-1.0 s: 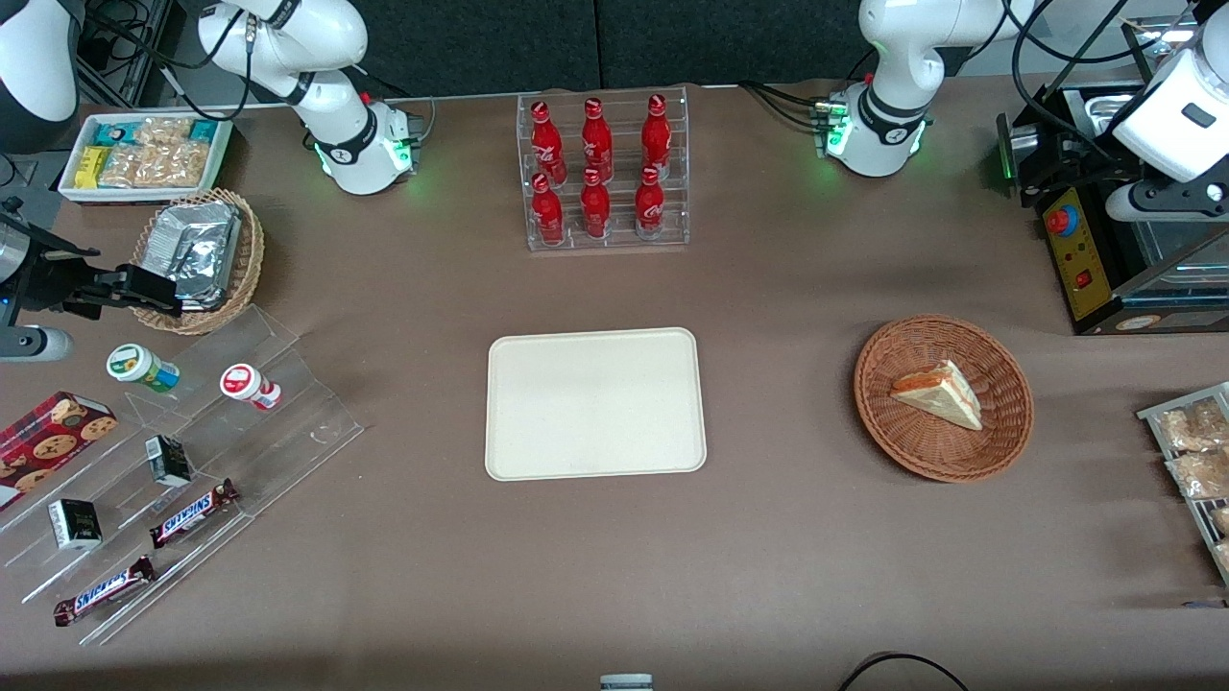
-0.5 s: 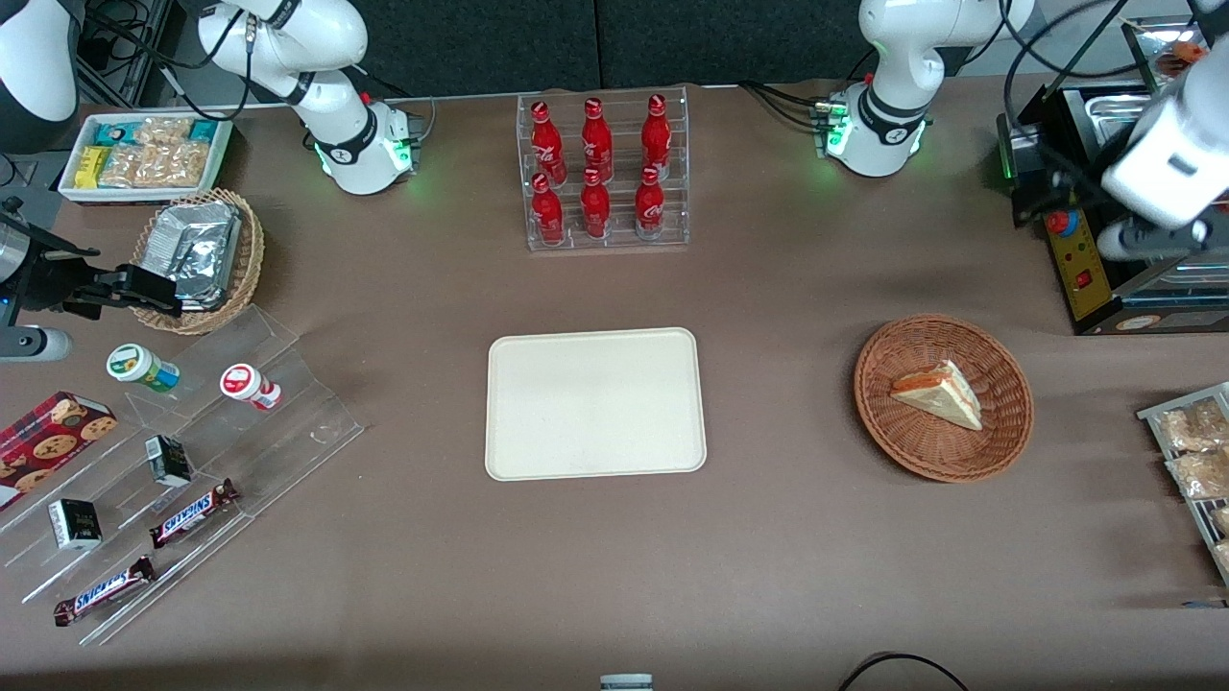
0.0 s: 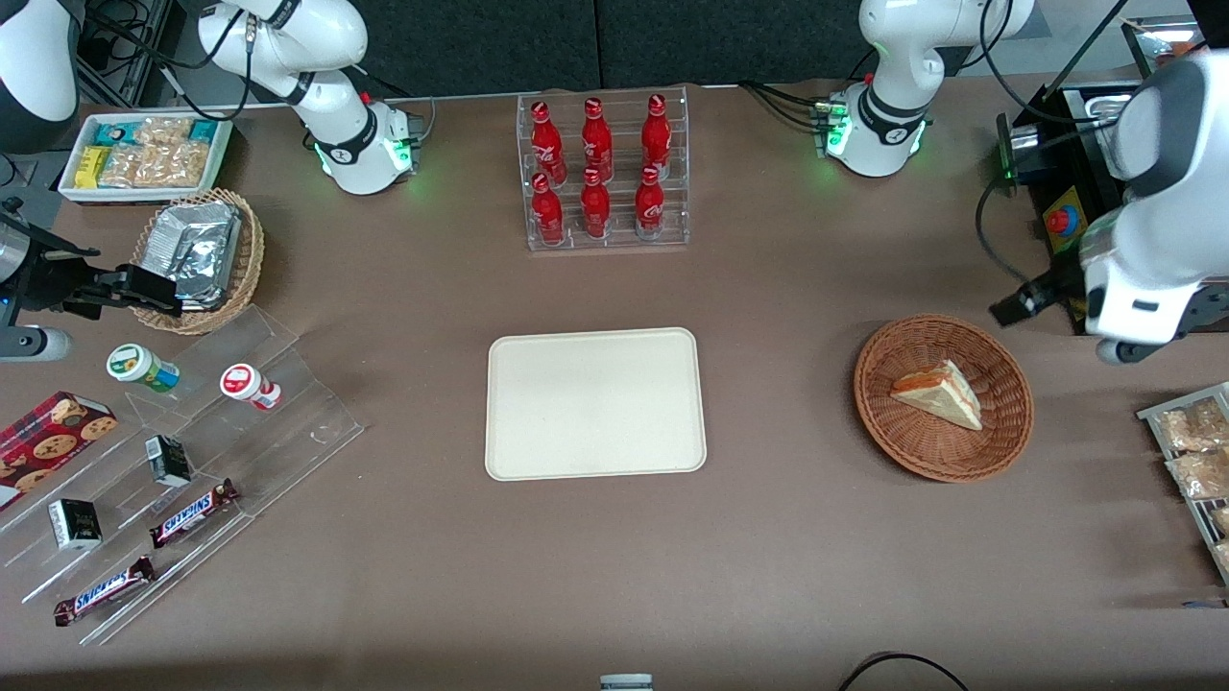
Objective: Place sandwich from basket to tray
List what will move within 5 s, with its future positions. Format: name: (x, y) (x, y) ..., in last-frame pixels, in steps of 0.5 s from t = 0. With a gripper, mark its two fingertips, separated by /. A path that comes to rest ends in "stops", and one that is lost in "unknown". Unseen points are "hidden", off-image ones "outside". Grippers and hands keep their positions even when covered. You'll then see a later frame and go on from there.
triangular sandwich: (941, 393) (941, 393) (941, 393) (941, 393) (908, 386) (859, 374) (810, 363) (670, 352) (613, 376) (600, 389) (603, 392)
gripper: (998, 310)/(1054, 274) (951, 371)/(971, 323) (947, 404)/(958, 354) (931, 416)/(942, 368) (931, 410)/(937, 380) (934, 398)/(940, 381) (825, 357)/(832, 347) (648, 318)/(659, 312) (588, 352)/(600, 350) (598, 368)/(608, 367) (605, 376)/(615, 376)

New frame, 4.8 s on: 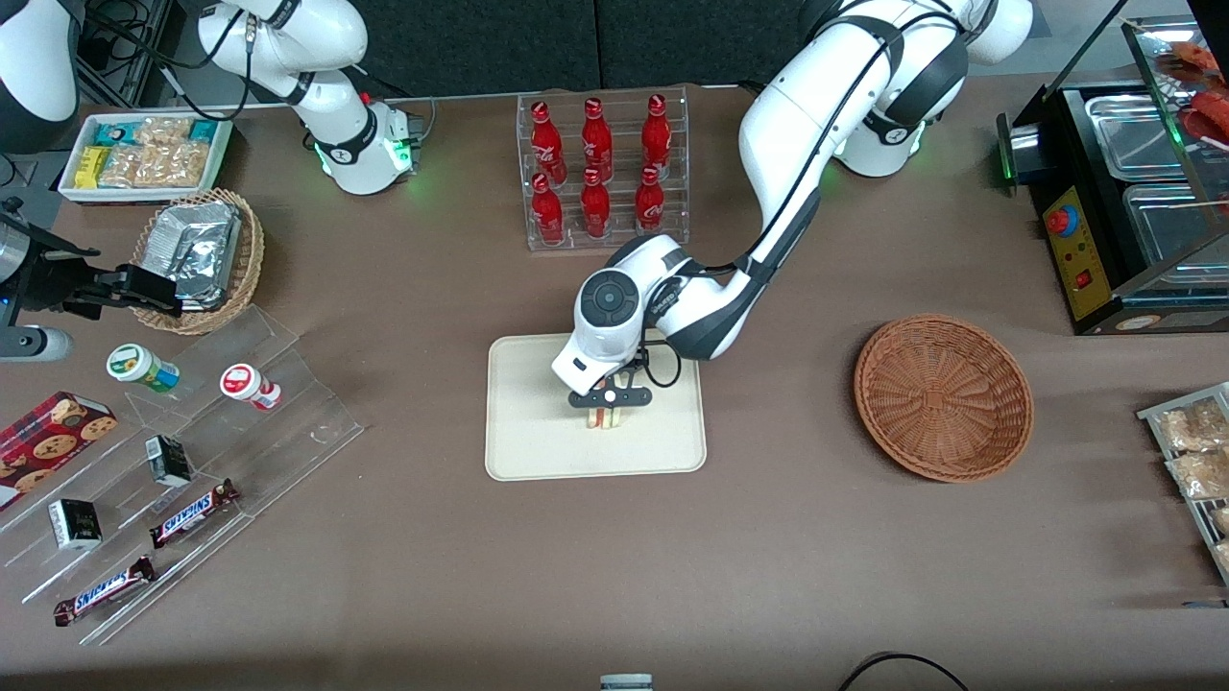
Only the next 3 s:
gripper: (602, 373)/(612, 373) (597, 378)/(614, 377) (607, 372)/(660, 361) (746, 326)/(808, 315) (904, 282)/(971, 280) (990, 235)/(1062, 233) (1015, 204)/(1094, 202)

